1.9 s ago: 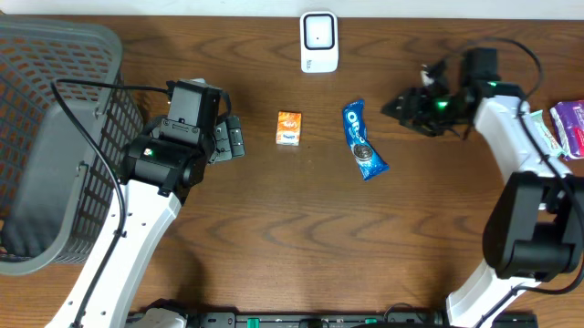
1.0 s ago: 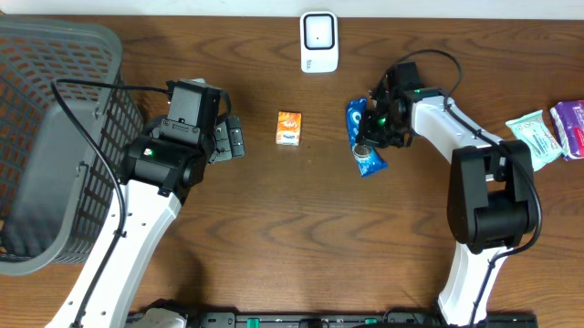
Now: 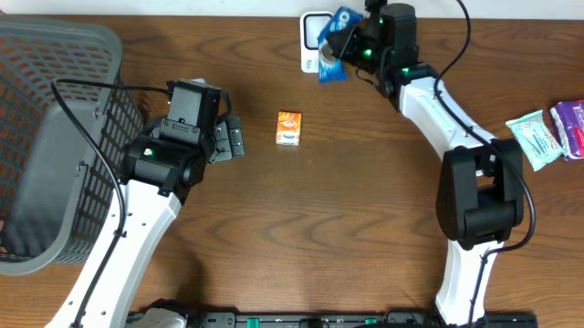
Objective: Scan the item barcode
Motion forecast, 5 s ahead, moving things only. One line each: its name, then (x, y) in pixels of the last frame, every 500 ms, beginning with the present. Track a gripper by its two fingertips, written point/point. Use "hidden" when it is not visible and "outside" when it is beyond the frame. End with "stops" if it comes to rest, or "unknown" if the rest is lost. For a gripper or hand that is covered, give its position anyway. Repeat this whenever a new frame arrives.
blue Oreo pack: (336, 44) (326, 25) (378, 36) (480, 76) (526, 122) stops
mint green wipes pack: (535, 139) (535, 139) (535, 139) hidden (543, 145) hidden (545, 148) stops
robot's right gripper: (328, 33)/(328, 33) (323, 14)/(324, 15) (363, 14)/(363, 14) (502, 73)/(502, 73) (521, 107)/(547, 121) (417, 93)/(443, 114) (320, 123)/(350, 132) (285, 142)/(323, 142) (292, 129)/(330, 132) (288, 139)/(327, 141) (291, 140)/(325, 142)

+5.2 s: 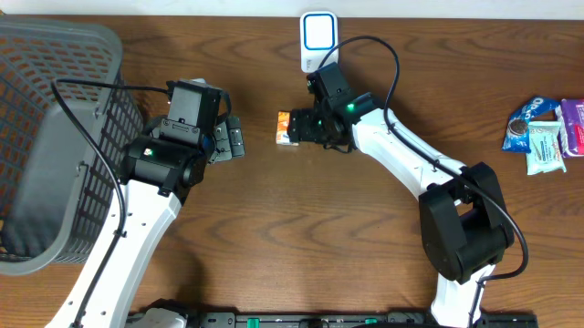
small orange packet: (288, 128) (288, 128) (288, 128) (298, 132) (308, 135) hidden hidden hidden hidden hidden hidden
robot's right gripper: (288, 129)/(318, 132) (283, 124)/(305, 128) (292, 127)/(292, 127) (313, 129)/(313, 129) (311, 131)/(311, 131) (326, 115)/(326, 115) (339, 28)/(339, 28) (340, 3)/(340, 3) (334, 24)/(334, 24) (441, 34)/(441, 34) (544, 84)/(544, 84)

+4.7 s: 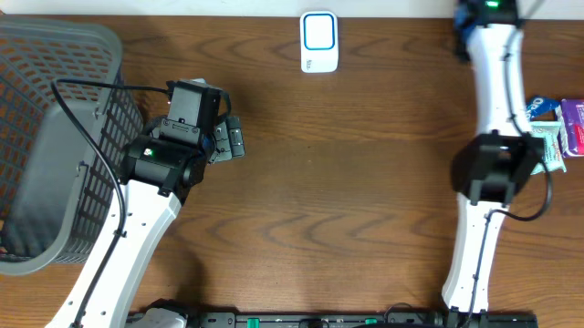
robot's right gripper: (500, 56)/(500, 56) (554, 97)/(556, 98) (536, 111)/(582, 123) (554, 76)/outside (474, 103)/(530, 122) (445, 157)/(499, 170) (441, 161)/(496, 171) (412, 166)/(463, 166) (404, 186)/(453, 174) (407, 186)/(457, 175) (415, 188)/(463, 182)

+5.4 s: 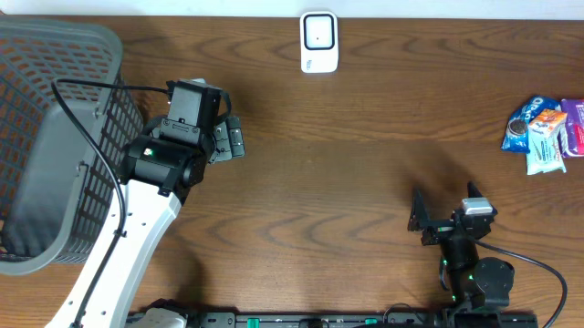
robot's left gripper: (180, 136)/(230, 130) (180, 136)/(230, 130) (180, 136)/(230, 130) (180, 136)/(230, 130) (180, 136)/(230, 130) (180, 136)/(230, 130) (182, 147)/(232, 143) (189, 177)/(236, 184) (189, 192)/(235, 201) (175, 182)/(223, 189) (151, 187)/(198, 185)

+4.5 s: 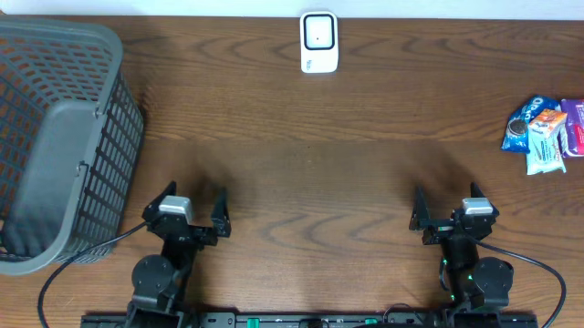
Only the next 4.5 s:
robot's left gripper: (175, 182)/(223, 189) (151, 187)/(198, 185) stops

